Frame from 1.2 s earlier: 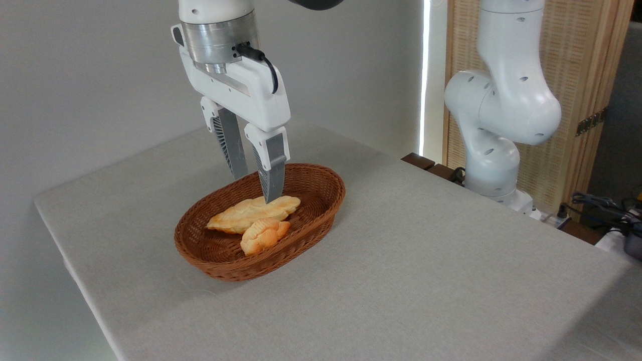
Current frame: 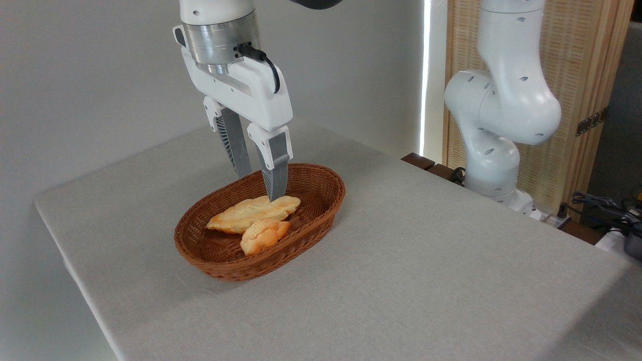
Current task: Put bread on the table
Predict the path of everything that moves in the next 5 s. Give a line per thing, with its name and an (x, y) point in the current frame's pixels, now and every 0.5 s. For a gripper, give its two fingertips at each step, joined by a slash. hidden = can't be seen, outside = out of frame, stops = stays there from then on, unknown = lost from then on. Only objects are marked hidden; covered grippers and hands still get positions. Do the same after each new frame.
robot gripper: (245, 178)/(276, 201) (246, 178)/(277, 200) (247, 178)/(278, 200) (248, 186)/(276, 210) (249, 201)/(275, 226) (250, 220)/(275, 246) (249, 221)/(273, 245) (251, 224)/(270, 243) (253, 226)/(265, 237) (253, 220)/(258, 226) (257, 213)/(262, 219)

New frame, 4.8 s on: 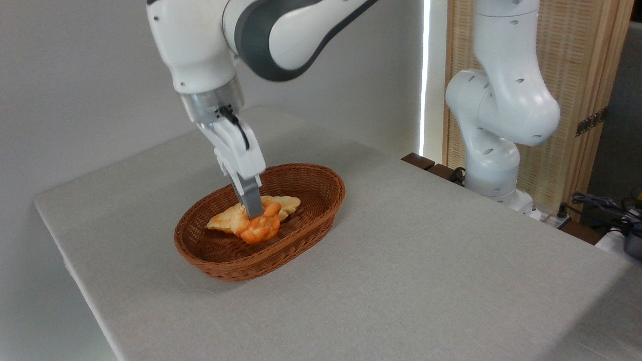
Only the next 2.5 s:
round orange bread roll: (257, 223) (272, 229) (299, 263) (302, 276) (298, 280) (298, 280)
robot gripper: (250, 212)/(255, 218) (267, 215)/(274, 222) (294, 252)/(301, 260) (290, 255)/(311, 271) (273, 235)/(304, 263) (240, 191)/(271, 221)

